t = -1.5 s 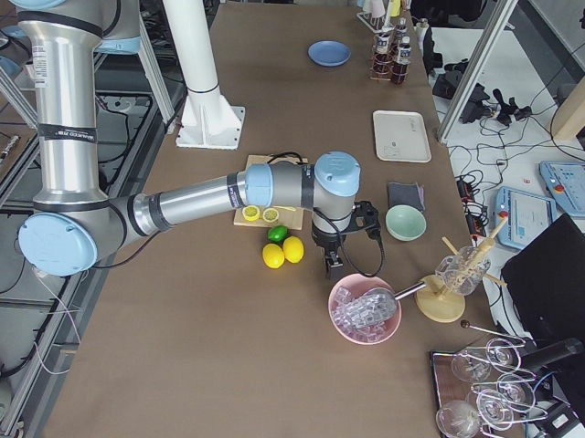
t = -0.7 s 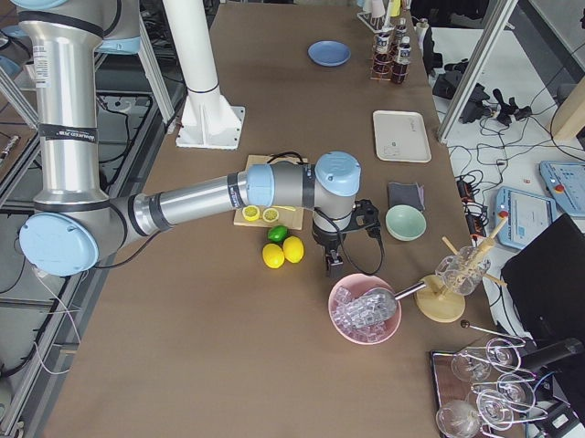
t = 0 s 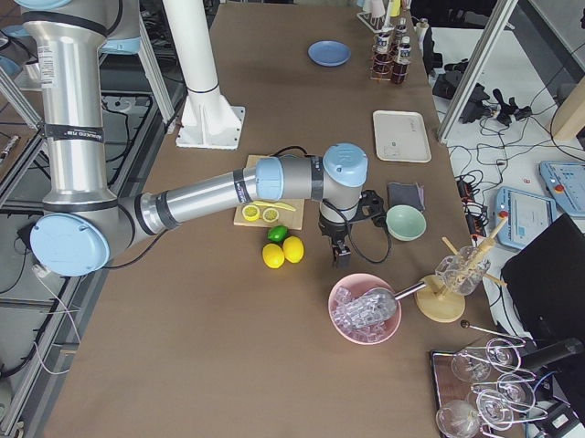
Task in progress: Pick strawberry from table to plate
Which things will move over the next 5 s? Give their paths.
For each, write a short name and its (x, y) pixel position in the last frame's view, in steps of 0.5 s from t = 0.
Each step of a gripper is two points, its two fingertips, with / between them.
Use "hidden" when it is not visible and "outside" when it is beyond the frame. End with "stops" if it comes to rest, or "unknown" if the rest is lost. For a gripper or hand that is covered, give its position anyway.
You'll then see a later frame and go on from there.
robot's left gripper: outside outside outside outside outside (325, 14)/(321, 21) (333, 26)/(331, 32) (334, 35)/(332, 41) (331, 43)/(330, 48) (327, 45)/(327, 49) (326, 47)/(326, 49)
robot's right gripper: (326, 236)/(336, 265) (322, 245)/(330, 275) (317, 252)/(324, 283) (310, 257)/(316, 289) (309, 258)/(316, 290) (311, 253)/(318, 284) (311, 250)/(318, 281) (310, 249)/(318, 280) (310, 247)/(318, 278) (308, 246)/(315, 277) (306, 244)/(312, 275)

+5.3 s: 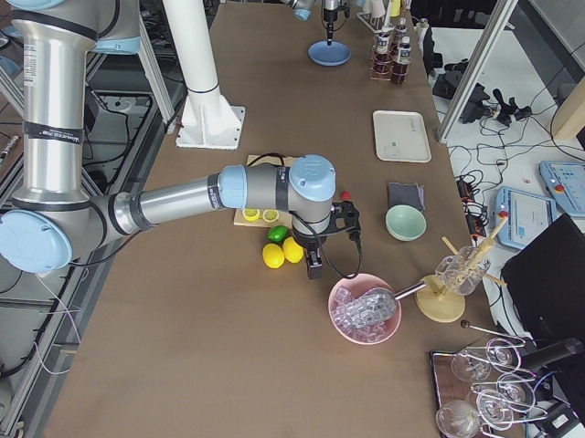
blue plate: (329, 53) (337, 57) (332, 78) (325, 102) (318, 123) (316, 127) (314, 130) stops
robot's left gripper: (327, 48)/(327, 49) (332, 50)/(332, 50) (337, 65)/(337, 65) (323, 101)/(323, 101) (311, 117)/(311, 117) (308, 120)/(308, 120) (312, 114)/(314, 116) (327, 90)/(330, 94) (333, 61)/(335, 64) (330, 47)/(332, 49) (330, 45)/(332, 48)
robot's right gripper: (306, 243)/(313, 274) (316, 231)/(323, 261) (328, 211)/(334, 238) (335, 191)/(339, 217) (334, 183)/(339, 207) (334, 181)/(338, 205) (337, 165)/(339, 188) (333, 144)/(333, 165) (324, 139)/(324, 159) stops

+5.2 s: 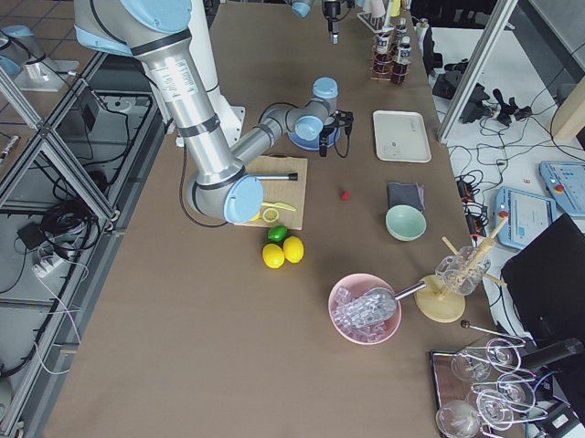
red strawberry: (345, 195) (345, 195) (345, 195) (345, 195) (344, 189) (341, 172) (338, 155) (323, 140) (308, 128) (307, 132) (307, 134)
robot's right gripper: (330, 143)/(329, 161) (353, 167)/(355, 186) (353, 180)/(356, 197) (348, 185)/(351, 200) (346, 189)/(348, 201) (346, 192)/(347, 198) (340, 157)/(341, 163) (320, 130)/(320, 135) (309, 126)/(308, 132) (308, 129)/(308, 135) (310, 131)/(310, 136)

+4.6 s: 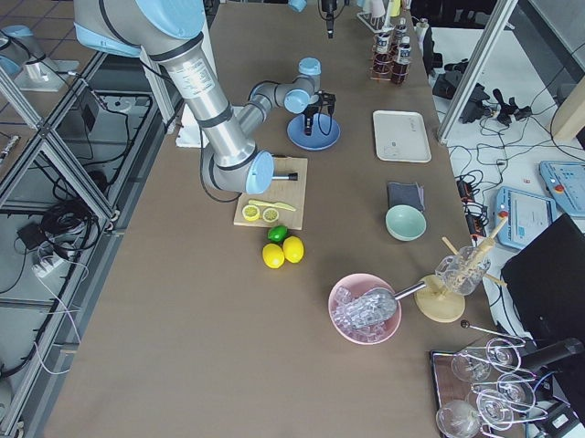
robot's left gripper: (329, 37)/(328, 42) (329, 37)/(328, 42) (329, 36)/(327, 42) (329, 36)/(328, 41) (330, 27)/(328, 32) outside/(329, 6) outside outside outside stops
robot's right gripper: (309, 130)/(308, 135) (310, 131)/(309, 136) (309, 131)/(308, 137) (311, 124)/(310, 138) (332, 124)/(331, 141) (347, 162)/(352, 182) (348, 224)/(360, 251) (337, 272)/(350, 304) (330, 284)/(341, 319) (324, 287)/(334, 322) (321, 285)/(331, 321)

